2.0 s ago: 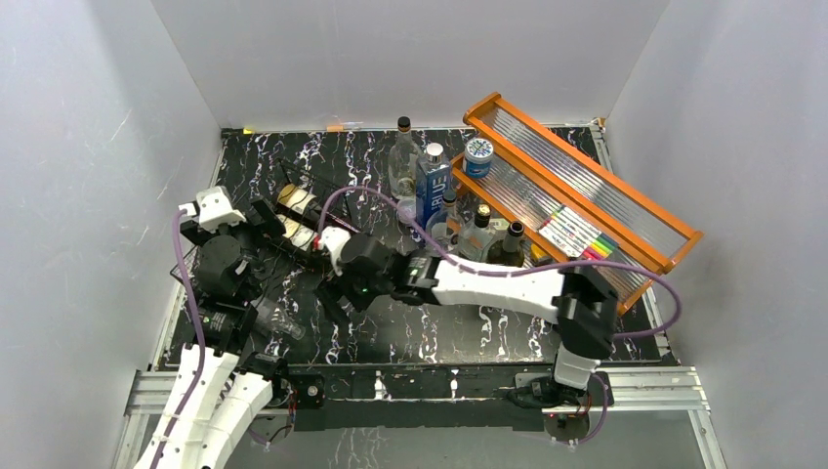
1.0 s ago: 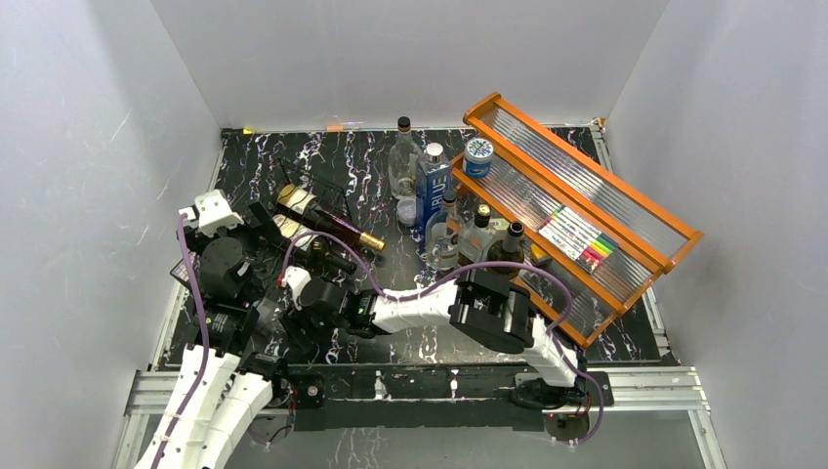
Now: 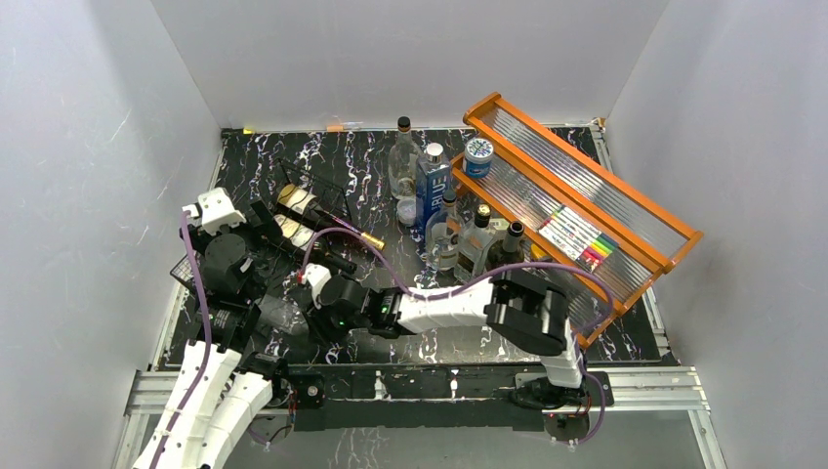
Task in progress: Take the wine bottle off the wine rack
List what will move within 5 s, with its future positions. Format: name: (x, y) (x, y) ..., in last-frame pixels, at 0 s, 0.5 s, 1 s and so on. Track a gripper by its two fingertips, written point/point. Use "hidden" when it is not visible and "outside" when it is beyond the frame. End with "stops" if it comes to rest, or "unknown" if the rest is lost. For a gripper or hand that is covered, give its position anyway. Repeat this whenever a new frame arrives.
clear glass bottle: (272, 311) (308, 323) (361, 316) (408, 303) (410, 302) (413, 301) (412, 300) (411, 298) (405, 296) (420, 287) (449, 277)
robot's left gripper: (213, 222)/(257, 204) (225, 218)/(269, 204) (286, 205)/(326, 210) (377, 244)/(398, 270) (422, 286)/(425, 330) (437, 291)/(438, 334) (441, 291)/(443, 318) (437, 289)/(440, 315) (432, 282)/(439, 306) (446, 263)/(457, 282) (460, 252)/(472, 269)
robot's right gripper: (309, 338)/(318, 328) (342, 338)/(351, 328) (397, 329)/(406, 318) (436, 315)/(446, 305) (443, 314)/(453, 304) (445, 314)/(455, 303) (445, 313)/(454, 302) (433, 305)/(457, 279) (457, 272)/(490, 247) (463, 267)/(497, 244) (466, 266)/(500, 244)

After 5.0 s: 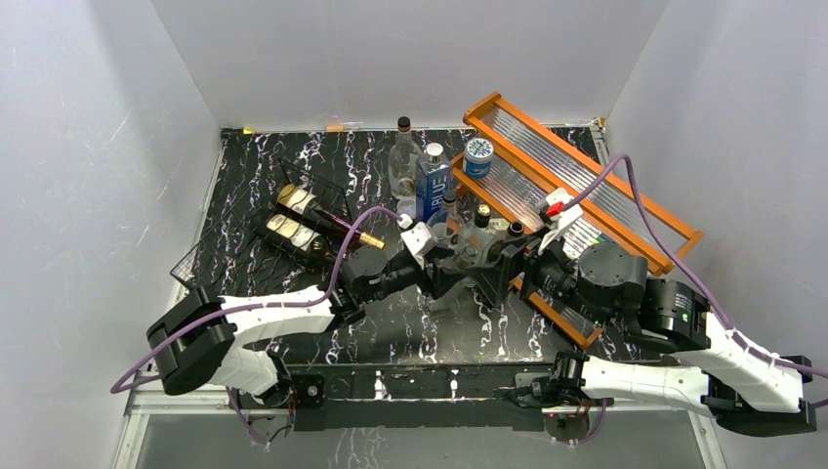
clear glass bottle: (449, 277) (459, 277) (461, 278) (457, 279) (454, 279) (453, 281) (455, 280) (456, 278) (468, 280) stops
robot's left gripper: (456, 254)/(468, 271) (464, 249)/(476, 266) (467, 249)/(478, 264) (453, 248)/(471, 272) (436, 243)/(460, 273) (372, 248)/(406, 267) (344, 244)/(385, 258) (343, 245)/(383, 261) (329, 232)/(371, 243) (312, 207)/(355, 214) (268, 210)/(310, 206)
robot's right gripper: (466, 266)/(500, 243) (466, 266)/(500, 244) (464, 267)/(498, 244) (463, 267)/(497, 244) (452, 273)/(487, 251) (448, 268)/(482, 250) (450, 248)/(478, 238) (451, 244)/(465, 239) (466, 249)/(481, 244) (451, 250)/(487, 234) (402, 231)/(436, 207)

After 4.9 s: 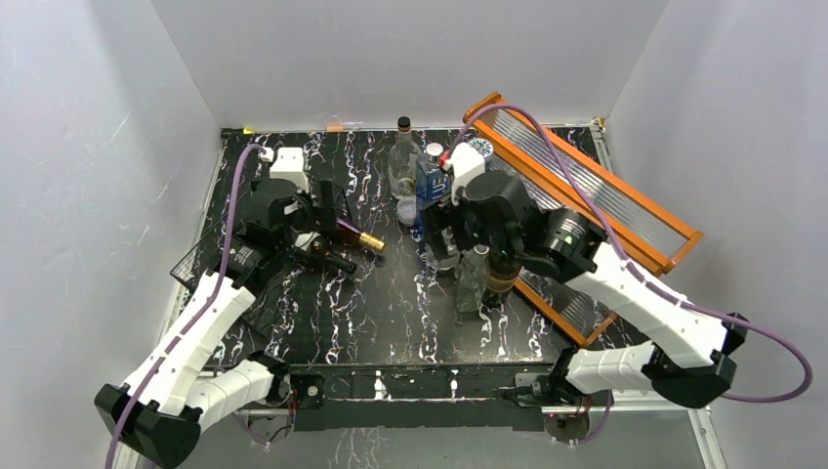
dark green wine bottle with cream label: (305, 245) (305, 245) (305, 245) (305, 245) (309, 246) (308, 245) (320, 255) (346, 266) (369, 278) (380, 285) (389, 291)
robot's left gripper: (286, 203)/(330, 203) (255, 223)/(296, 214) (251, 222)/(292, 213) (249, 222)/(290, 212) (250, 222)/(291, 212) (250, 222)/(291, 212) (250, 222)/(291, 212) (252, 223)/(293, 213) (257, 222)/(297, 213) (302, 214)/(337, 217) (388, 265)/(401, 295)
robot's right gripper: (426, 234)/(462, 212) (365, 252)/(395, 226) (339, 272)/(366, 247) (332, 286)/(356, 262) (333, 282)/(356, 258) (331, 268)/(350, 250) (335, 271)/(344, 263) (356, 282)/(364, 274) (390, 295)/(398, 286) (410, 301)/(419, 291) (424, 306)/(432, 296)

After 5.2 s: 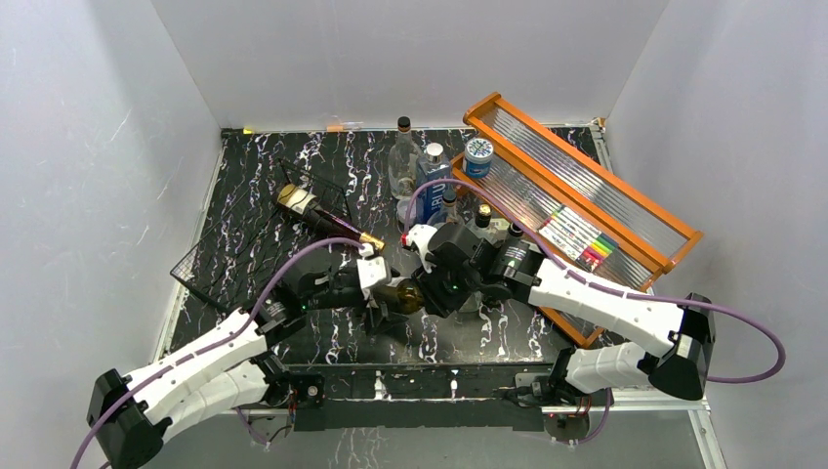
dark green wine bottle with cream label: (391, 293) (389, 295) (385, 294) (381, 294) (378, 293) (376, 291) (376, 288) (387, 284) (418, 282) (444, 290) (444, 282)
robot's left gripper: (400, 276)/(408, 317) (405, 277)/(411, 320) (402, 280)/(408, 309) (397, 278)/(404, 308) (390, 274)/(399, 304) (387, 270)/(397, 300) (386, 269)/(396, 299) (379, 252)/(401, 290) (380, 240)/(407, 273) (351, 245)/(389, 262) (314, 219)/(357, 224)
robot's right gripper: (427, 309)/(436, 299) (425, 307)/(433, 297) (418, 303)/(426, 293) (397, 296)/(418, 277) (403, 294)/(429, 278) (402, 287)/(414, 280) (403, 286)/(413, 280) (414, 278)/(425, 270) (432, 274)/(444, 264) (438, 267)/(450, 257) (436, 261)/(448, 251)

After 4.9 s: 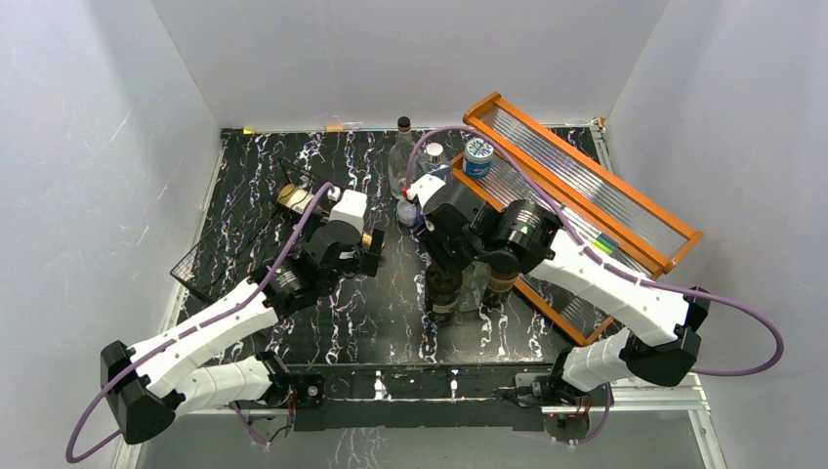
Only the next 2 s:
robot's left gripper: (330, 236)/(372, 247) (300, 195)/(343, 195) (305, 217)/(347, 217) (296, 174)/(340, 174) (261, 103)/(311, 103)
robot's right gripper: (436, 262)/(447, 252) (434, 261)/(449, 250) (421, 267)/(454, 241) (429, 201)/(471, 180) (528, 121)/(585, 113)

